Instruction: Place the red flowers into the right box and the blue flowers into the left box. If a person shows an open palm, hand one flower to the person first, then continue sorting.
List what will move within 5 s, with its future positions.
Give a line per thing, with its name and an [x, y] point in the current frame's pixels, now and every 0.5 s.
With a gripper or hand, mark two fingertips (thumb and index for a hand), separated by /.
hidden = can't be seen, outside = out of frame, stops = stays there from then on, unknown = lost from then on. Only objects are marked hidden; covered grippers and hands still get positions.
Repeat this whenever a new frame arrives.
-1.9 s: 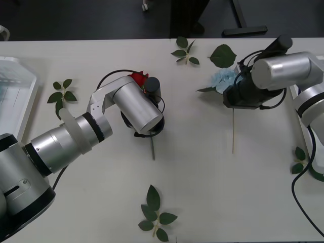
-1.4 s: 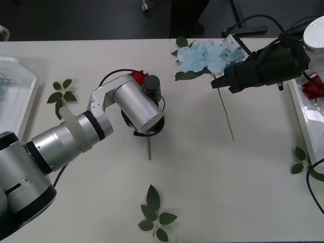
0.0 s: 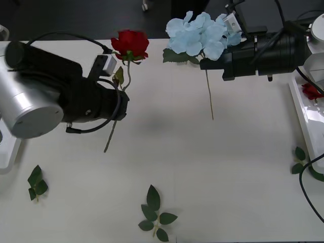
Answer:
red rose: [127, 82] [130, 53] [173, 42] [189, 38] [191, 38] [190, 36] [190, 35] [189, 35] [193, 33] [217, 27] [241, 21]
blue hydrangea: [202, 51] [232, 92] [248, 112] [247, 121] stops
robot's left gripper: [121, 105]/[121, 105] [137, 81]/[136, 81] [188, 67]/[188, 67] [206, 50]/[205, 50] [208, 49]/[207, 49] [205, 47]/[205, 47] [205, 46]/[205, 46] [205, 46]/[204, 46] [218, 41]/[192, 50] [223, 39]/[188, 52] [223, 39]/[188, 52]
robot's right gripper: [200, 64]/[200, 63] [233, 101]/[233, 101] [252, 122]/[252, 122] [251, 126]/[263, 122] [273, 118]/[272, 107] [251, 100]/[243, 88] [216, 93]/[213, 86] [211, 91]/[211, 91] [211, 91]/[211, 91] [213, 90]/[212, 90] [239, 50]/[239, 50]

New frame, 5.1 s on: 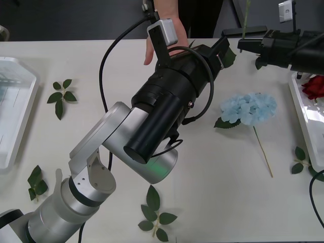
red rose: [246, 20] [225, 9] [216, 12] [205, 13] [175, 11] hidden hidden hidden hidden hidden hidden
blue hydrangea: [248, 122] [248, 122] [248, 122] [248, 122] [248, 122] [248, 122] [248, 122] [248, 122] [248, 122] [246, 119] [234, 101]
human hand: [146, 64]/[162, 81] [147, 62]/[163, 79] outside outside [173, 11]/[174, 14] outside outside outside outside outside outside
robot's left gripper: [224, 39]/[188, 52] [224, 39]/[188, 52] [224, 39]/[188, 52] [224, 39]/[188, 52] [224, 39]/[188, 52] [224, 39]/[188, 52] [224, 39]/[188, 52] [214, 47]/[183, 69] [147, 75]/[120, 70] [104, 120]/[97, 96] [71, 128]/[78, 110]
robot's right gripper: [239, 42]/[239, 42] [219, 8]/[219, 8] [215, 3]/[215, 3] [213, 4]/[216, 3] [204, 9]/[218, 5] [201, 54]/[211, 44] [226, 99]/[242, 94] [255, 128]/[277, 118] [251, 136]/[273, 126] [245, 134]/[260, 129] [253, 131]/[253, 131]

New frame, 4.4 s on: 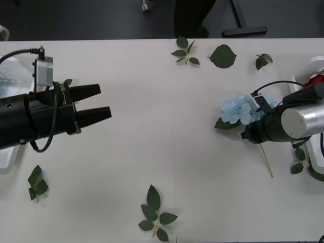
blue hydrangea: [248, 122] [236, 105] [224, 87] [213, 70] [174, 41] [146, 24] [139, 23] [139, 23] [140, 23] [138, 22] [119, 21]
robot's left gripper: [109, 109]/[100, 89] [75, 128]/[82, 109] [73, 128]/[81, 108] [75, 131]/[84, 110] [76, 131]/[84, 110] [77, 132]/[85, 111] [112, 115]/[111, 100] [159, 94]/[150, 84] [158, 89]/[157, 88] [157, 88]/[157, 88] [150, 85]/[150, 85]
robot's right gripper: [243, 135]/[262, 129] [253, 131]/[253, 131] [247, 127]/[248, 127] [218, 84]/[219, 84] [173, 44]/[174, 44] [130, 33]/[130, 33] [127, 31]/[127, 31] [127, 31]/[127, 31] [127, 31]/[127, 31] [125, 30]/[127, 30] [119, 25]/[133, 26]

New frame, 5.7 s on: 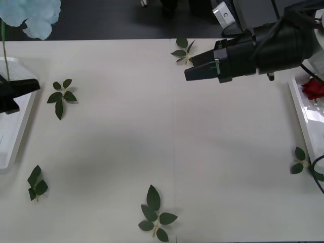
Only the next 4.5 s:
blue hydrangea: [18, 30] hidden hidden hidden [3, 111] stops
robot's left gripper: [35, 84]/[35, 84] outside outside outside outside outside [50, 132]/[31, 108] [83, 123]/[67, 102] [101, 118]/[89, 94] [104, 129]/[97, 101]
robot's right gripper: [187, 74]/[193, 61] [240, 96]/[238, 67] [252, 97]/[247, 67] [252, 101]/[248, 72] stops

